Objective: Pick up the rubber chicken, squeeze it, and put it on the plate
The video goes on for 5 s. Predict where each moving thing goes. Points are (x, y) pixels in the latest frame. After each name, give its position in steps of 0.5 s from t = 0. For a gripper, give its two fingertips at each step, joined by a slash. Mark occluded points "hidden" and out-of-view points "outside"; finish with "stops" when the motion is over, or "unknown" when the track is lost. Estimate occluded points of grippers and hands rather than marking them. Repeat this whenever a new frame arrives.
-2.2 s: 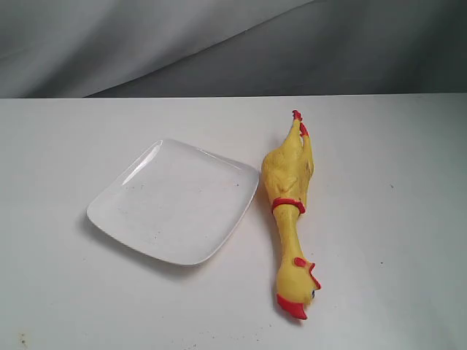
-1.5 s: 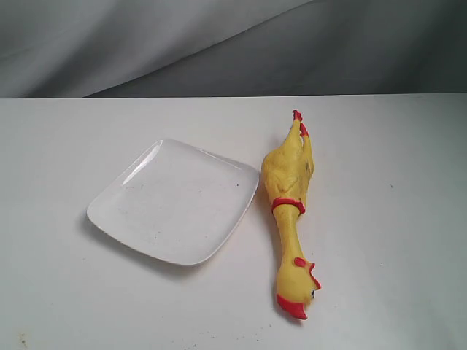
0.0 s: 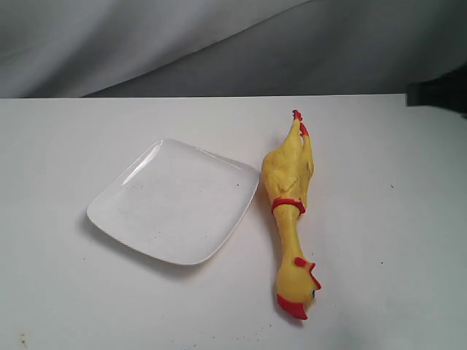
yellow rubber chicken: (291, 211) (291, 211) (291, 211) (303, 184) (317, 150) (314, 144) (282, 180) (271, 180) (265, 174) (262, 173) (262, 176)
robot's left gripper: outside outside outside outside outside outside outside outside outside/(11, 192) outside/(134, 104) (82, 19)/(114, 116)
robot's right gripper: (447, 92)/(447, 92) (314, 200)/(328, 194) (284, 235)/(317, 224) (281, 238)/(303, 231) (310, 201)/(319, 196) (355, 193)/(359, 182) (338, 229)/(339, 218) (322, 231)/(324, 220) (317, 230)/(318, 219) (309, 230)/(311, 220) (307, 227)/(310, 217)

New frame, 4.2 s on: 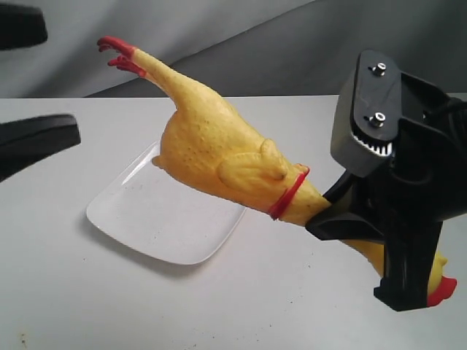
yellow rubber chicken: (263, 171) (262, 174) (262, 177) (261, 180) (266, 198) (262, 204) (264, 206) (263, 208) (254, 221) stops
robot's left gripper: (46, 35)/(77, 138) outside/(101, 78) (116, 95)/(115, 186) (214, 151)/(193, 243) (246, 154)/(219, 229) (255, 152)/(226, 234) (226, 161)/(210, 208) (215, 171)/(201, 211) (203, 144)/(181, 230) (202, 151)/(184, 221) (214, 136)/(195, 241)
robot's right gripper: (313, 230)/(315, 219) (308, 229)/(311, 218) (307, 225)/(309, 215) (305, 238)/(307, 228) (292, 264)/(294, 252) (292, 263)/(293, 253) (289, 257)/(290, 248) (286, 255)/(287, 245) (291, 263)/(292, 255) stops

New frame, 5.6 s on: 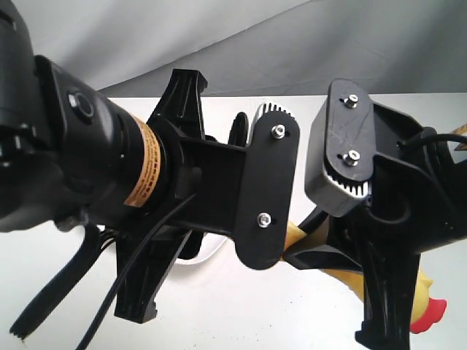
yellow rubber chicken: (254, 224) (254, 225) (254, 224) (254, 223) (254, 225) (254, 227) (250, 215) (232, 178) (207, 166) (192, 184) (189, 190)
robot's left gripper: (213, 179)/(203, 227) (216, 146)/(192, 251) (210, 160)/(197, 228) (209, 165)/(196, 226) (216, 138)/(195, 248) (209, 169)/(196, 234) (208, 160)/(194, 227) (138, 66)/(147, 148) outside outside outside
robot's right gripper: (289, 259)/(290, 251) (290, 262)/(291, 253) (291, 263)/(292, 254) (290, 261)/(291, 252) (291, 263)/(292, 254) (292, 265)/(293, 256) (290, 259)/(291, 251) (265, 189)/(268, 182) (206, 187)/(209, 184) (195, 205)/(198, 202) (190, 221)/(211, 197)

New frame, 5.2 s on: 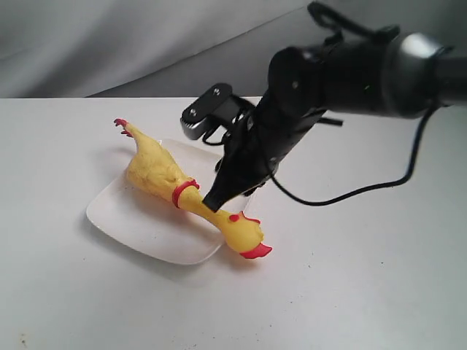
robot's right gripper: (220, 198)/(232, 184) (237, 99)/(237, 99) (412, 79)/(412, 79) outside outside outside outside outside stops

